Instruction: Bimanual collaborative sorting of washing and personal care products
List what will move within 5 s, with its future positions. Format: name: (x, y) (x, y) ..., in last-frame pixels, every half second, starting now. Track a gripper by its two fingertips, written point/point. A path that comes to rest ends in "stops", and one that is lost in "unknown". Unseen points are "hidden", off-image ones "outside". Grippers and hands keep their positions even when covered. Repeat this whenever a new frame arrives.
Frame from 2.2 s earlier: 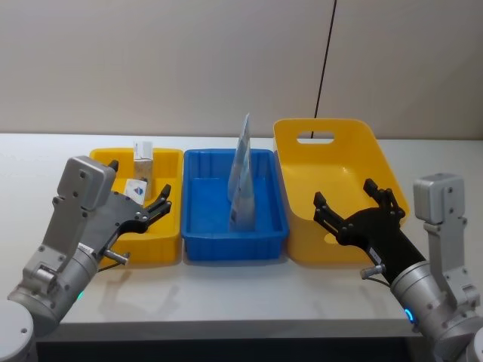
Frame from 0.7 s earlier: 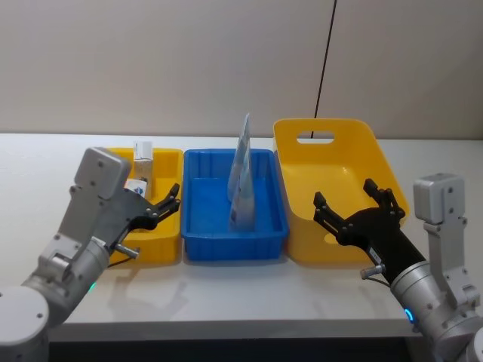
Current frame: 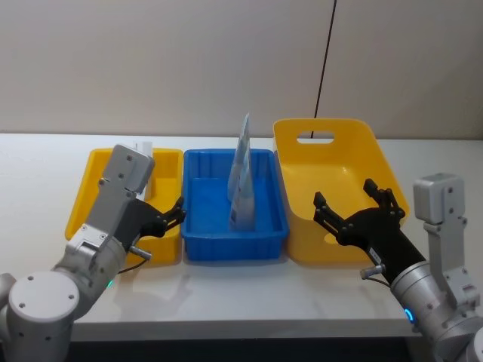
white soap box with blue logo: (134, 207) (134, 207) (134, 207) (134, 207) (134, 207) (134, 207) (134, 207) (134, 207) (129, 197) (122, 182) (114, 167)
robot's left gripper: (132, 179)/(178, 201) (123, 192)/(169, 214) (122, 198)/(166, 220) (118, 193)/(162, 213) (118, 195)/(162, 212) (117, 196)/(160, 212) (114, 196)/(157, 213) (110, 199)/(151, 213) (109, 199)/(132, 206) (108, 195)/(125, 200) (103, 162)/(121, 168)

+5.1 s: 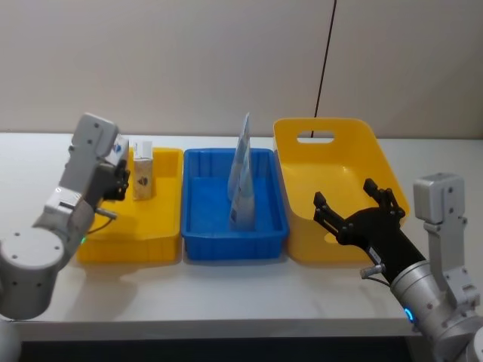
white soap box with blue logo: (112, 164) (123, 153) (136, 156) (154, 180) (172, 206) (188, 223) (203, 241) (209, 248) (211, 251) stops
robot's left gripper: (102, 155)/(120, 163) (109, 136)/(127, 147) (129, 140)/(144, 155) (149, 163)/(161, 181) (168, 192)/(178, 213) (183, 208)/(192, 230) (201, 222)/(207, 245) (208, 229)/(213, 253) (210, 232)/(215, 256) stops
robot's right gripper: (319, 195)/(367, 181) (319, 195)/(367, 181) (319, 195)/(367, 181) (319, 195)/(367, 181) (319, 195)/(367, 181) (319, 195)/(367, 181) (319, 195)/(367, 181) (319, 194)/(368, 180) (314, 176)/(361, 161) (311, 156)/(352, 137) (303, 158)/(333, 130)

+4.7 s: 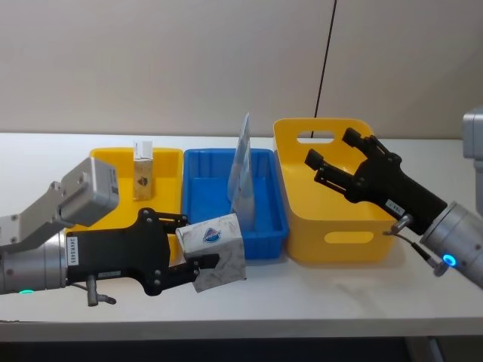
robot's right gripper: (310, 153)/(347, 131) (297, 166)/(322, 134) (290, 200)/(303, 160) (286, 222)/(293, 179) (278, 241)/(280, 195) (273, 259)/(270, 211) (271, 279)/(264, 228) (258, 279)/(252, 223) (241, 269)/(239, 211) (236, 277)/(232, 219) (230, 275)/(227, 220)

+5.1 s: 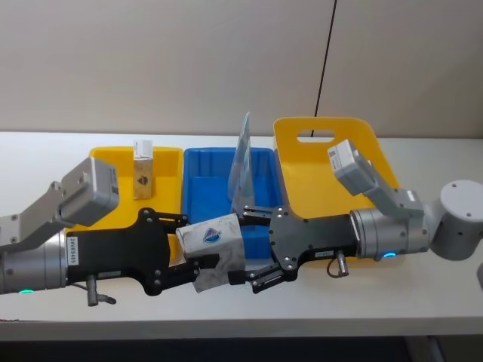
white soap box with blue logo: (212, 252) (212, 252) (212, 252) (212, 251) (214, 249) (226, 244) (254, 232) (284, 207) (309, 181) (328, 158) (342, 139)
robot's left gripper: (211, 233)/(216, 257) (211, 233)/(216, 257) (211, 233)/(216, 257) (210, 232)/(216, 256) (210, 224)/(219, 266) (206, 215)/(220, 276) stops
robot's right gripper: (227, 275)/(224, 221) (218, 277)/(216, 224) (210, 273)/(208, 232) (208, 269)/(207, 248) (208, 268)/(207, 248) (219, 263)/(218, 243) (249, 251)/(249, 231) (275, 224)/(279, 205) (299, 194)/(307, 178) (317, 170)/(329, 157) (332, 151)/(347, 140)

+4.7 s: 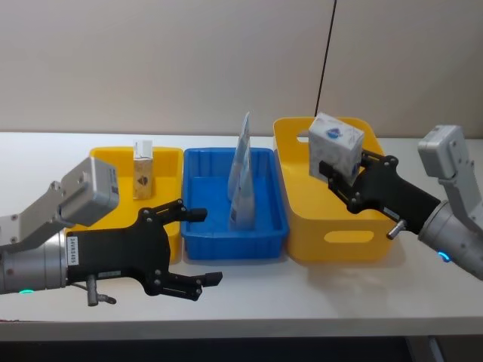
white soap box with blue logo: (335, 149) (347, 132) (359, 114) (351, 100) (344, 90) (340, 95) (335, 101) (331, 107) (324, 159) (318, 211) (318, 211)
robot's right gripper: (324, 162)/(337, 150) (338, 143)/(353, 134) (351, 123)/(368, 117) (345, 105)/(362, 99) (335, 98)/(351, 93) (335, 106)/(351, 101) (330, 112)/(346, 108) (324, 116)/(340, 111) (319, 115)/(354, 105) (317, 107)/(362, 97) (314, 105)/(362, 99)

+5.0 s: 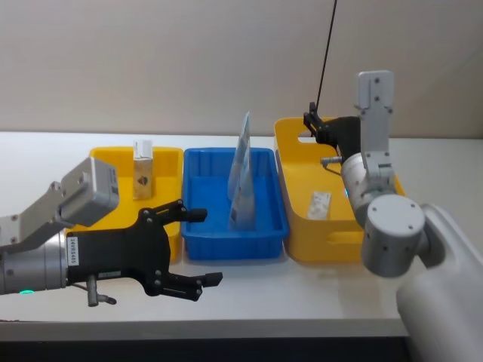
robot's right gripper: (314, 105)/(362, 99) (306, 127)/(358, 124) (292, 149)/(344, 145) (275, 162)/(326, 156) (250, 164)/(299, 151) (240, 167)/(286, 152) (230, 174)/(275, 160) (222, 171)/(267, 157) (221, 166)/(263, 153) (236, 161)/(258, 155) (248, 159)/(251, 158)

